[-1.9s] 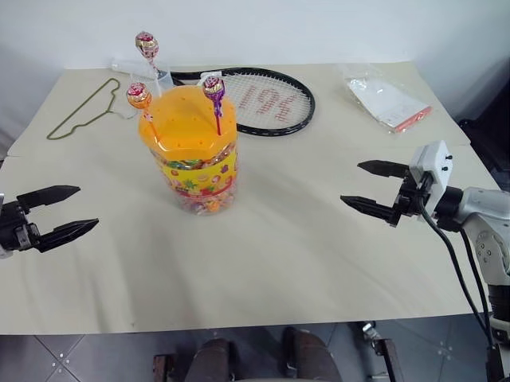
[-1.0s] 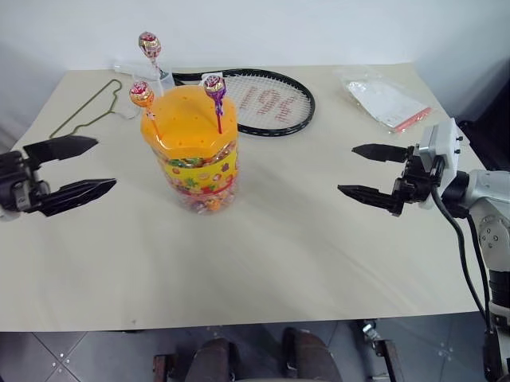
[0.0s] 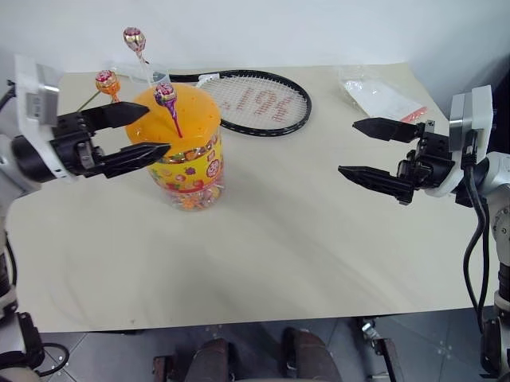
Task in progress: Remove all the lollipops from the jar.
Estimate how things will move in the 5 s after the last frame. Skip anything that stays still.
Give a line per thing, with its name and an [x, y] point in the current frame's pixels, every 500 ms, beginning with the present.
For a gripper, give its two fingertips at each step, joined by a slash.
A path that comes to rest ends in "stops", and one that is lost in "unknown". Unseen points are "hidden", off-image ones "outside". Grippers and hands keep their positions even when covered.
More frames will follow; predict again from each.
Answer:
orange lollipop: [112, 92] [111, 91] [110, 90] [114, 92] [94, 57] [37, 162] [54, 220] [56, 232] [57, 230] [55, 228] [59, 227]
pink lollipop with white stick: [139, 53] [139, 51] [140, 50] [142, 50] [135, 52] [143, 50] [139, 50] [142, 50] [148, 45] [144, 45] [150, 44]
purple lollipop: [169, 105] [171, 104] [173, 104] [174, 103] [171, 104] [175, 103] [171, 103] [174, 102] [185, 99] [170, 100] [167, 99]
left gripper: [150, 110]/[171, 146] [131, 104]/[154, 134] [111, 98]/[136, 122] [122, 95]/[130, 100] [99, 54]/[105, 57] [41, 158]/[45, 162] [55, 213]/[57, 217] [54, 202]/[59, 207] [91, 118]/[120, 133] [123, 68]/[153, 89] [140, 48]/[169, 70]
right gripper: [352, 124]/[338, 168] [349, 120]/[335, 164] [346, 116]/[332, 161] [355, 109]/[339, 154] [351, 102]/[337, 149] [340, 105]/[329, 148] [336, 106]/[325, 149] [337, 105]/[326, 148] [344, 100]/[332, 144] [364, 99]/[346, 145] [368, 98]/[348, 143]

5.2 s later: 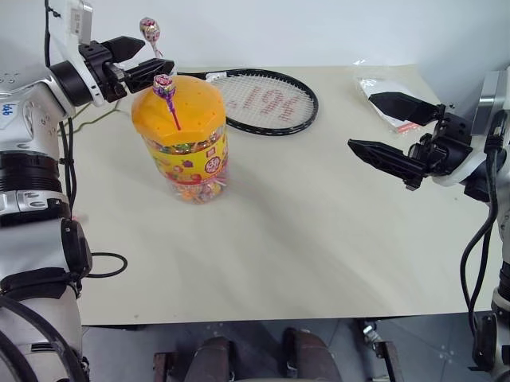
orange lollipop: [61, 226] hidden hidden [53, 230] [54, 229] [52, 230] [50, 231] [47, 234] [43, 237] [36, 241] [33, 243]
pink lollipop with white stick: [154, 44] [151, 43] hidden [71, 100] [62, 184] [71, 218] [81, 241] [95, 227] [91, 229] [84, 232] [82, 234]
purple lollipop: [167, 98] [169, 96] [165, 98] [160, 97] [162, 97] [159, 97] [156, 97] [152, 98] [146, 99] [139, 100] [141, 74]
candy jar with orange lid: [184, 138] [184, 138] [180, 138] [177, 139] [178, 138] [176, 138] [174, 139] [171, 139] [167, 140] [160, 142] [157, 143]
left gripper: [146, 42]/[175, 64] [159, 49]/[170, 58] [129, 8]/[138, 10] [80, 101]/[86, 104] [74, 189]/[80, 193] [83, 223]/[88, 227] [84, 234]/[96, 239] [61, 161]/[99, 174] [55, 131]/[83, 158] [59, 175]/[76, 213] [55, 170]/[74, 209]
right gripper: [368, 97]/[347, 142] [370, 96]/[348, 140] [371, 86]/[350, 133] [359, 94]/[341, 140] [347, 101]/[333, 145] [341, 103]/[328, 146] [336, 104]/[325, 146] [335, 95]/[324, 139] [292, 78]/[279, 123] [182, 107]/[169, 146] [164, 73]/[154, 100]

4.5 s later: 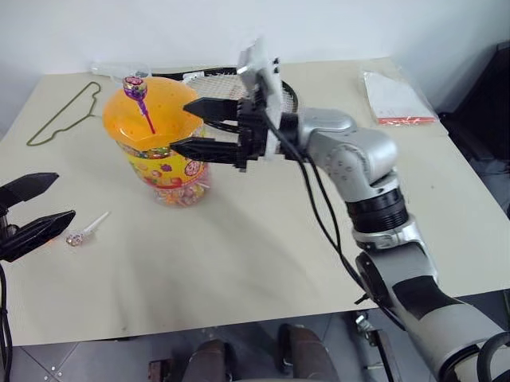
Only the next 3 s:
purple lollipop: [139, 100] [141, 74] [144, 47] [180, 50] [322, 155] [348, 193] [355, 195]
left gripper: [59, 175]/[76, 213] [55, 170]/[74, 209] [51, 164]/[72, 205] [51, 164]/[71, 208] [65, 184]/[75, 235] [71, 191]/[81, 237] [64, 189]/[81, 221]
right gripper: [182, 107]/[169, 146] [164, 73]/[154, 100] [146, 39]/[138, 55] [167, 38]/[162, 45] [316, 152]/[313, 157] [345, 191]/[338, 196] [356, 193]/[334, 205]

